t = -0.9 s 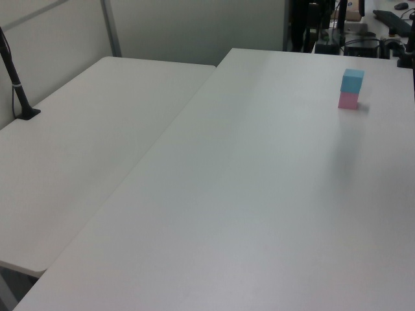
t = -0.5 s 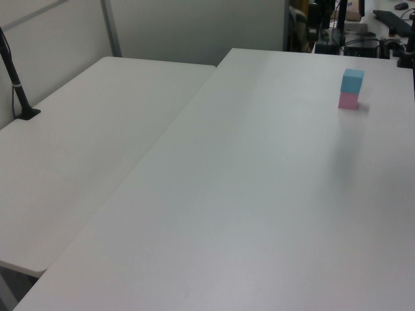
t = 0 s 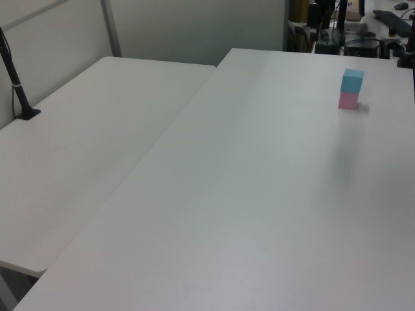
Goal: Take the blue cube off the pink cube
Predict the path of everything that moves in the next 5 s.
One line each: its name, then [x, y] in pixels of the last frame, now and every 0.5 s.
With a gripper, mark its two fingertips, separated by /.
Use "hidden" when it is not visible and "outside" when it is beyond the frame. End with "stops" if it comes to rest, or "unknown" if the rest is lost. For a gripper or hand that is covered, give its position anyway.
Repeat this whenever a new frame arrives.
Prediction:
blue cube: [352, 81] [352, 81] [352, 81] [352, 81] [352, 81] [352, 81] [352, 79] [339, 72] [316, 98] [296, 131] [291, 140]
gripper: [325, 29]/[314, 41] [327, 26]/[322, 38] [352, 29]/[349, 41] [357, 42]/[353, 53] [357, 56]/[352, 68] [355, 66]/[350, 78] [354, 80]/[351, 88] [344, 66]/[343, 73] [321, 97]/[318, 106] [296, 131]/[293, 140] [293, 139]/[289, 149]

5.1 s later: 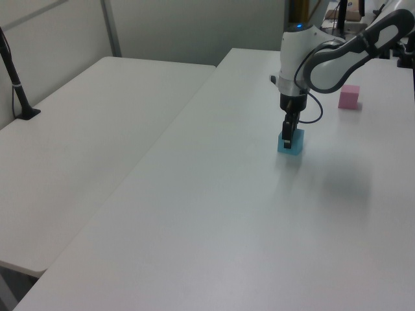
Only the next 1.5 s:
gripper: [293, 136]/[288, 148] [302, 104]/[293, 118] [338, 34]/[324, 45] [349, 16]/[337, 27]

